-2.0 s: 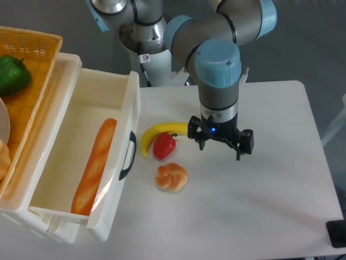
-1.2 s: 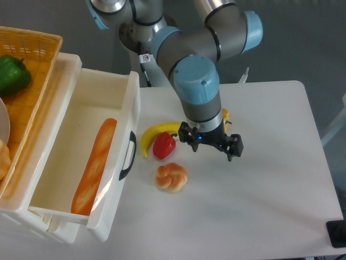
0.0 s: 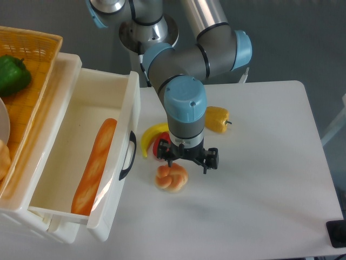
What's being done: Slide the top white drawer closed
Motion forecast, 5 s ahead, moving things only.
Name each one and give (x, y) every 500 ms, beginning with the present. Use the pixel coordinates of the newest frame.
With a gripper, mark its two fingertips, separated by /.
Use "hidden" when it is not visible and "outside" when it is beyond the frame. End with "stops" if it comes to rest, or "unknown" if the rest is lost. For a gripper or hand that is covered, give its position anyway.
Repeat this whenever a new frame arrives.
white drawer with black handle: (88, 152) (88, 152) (88, 152) (87, 152) (85, 151) (81, 150) (73, 149) (65, 148) (57, 146) (50, 145) (47, 144)
orange baguette: (94, 167) (94, 167) (94, 167) (94, 167) (92, 167) (87, 167) (80, 165) (71, 163) (63, 162) (55, 160) (52, 160)
gripper: (206, 170)/(173, 164) (193, 174)/(161, 167) (184, 175)/(153, 168) (181, 172)/(150, 166) (178, 172)/(146, 165) (174, 172)/(143, 165) (165, 172)/(134, 164) (157, 172)/(126, 163) (149, 173)/(118, 163) (141, 173)/(110, 162) (138, 173)/(107, 161)

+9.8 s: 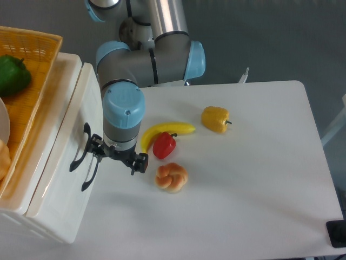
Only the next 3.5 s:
gripper: (132, 172)/(101, 160) (132, 172)/(101, 160) (134, 172)/(103, 160) (138, 171)/(107, 160) (140, 171)/(109, 160) (177, 169)/(146, 156) (221, 160)/(193, 143) (268, 134)/(240, 116)

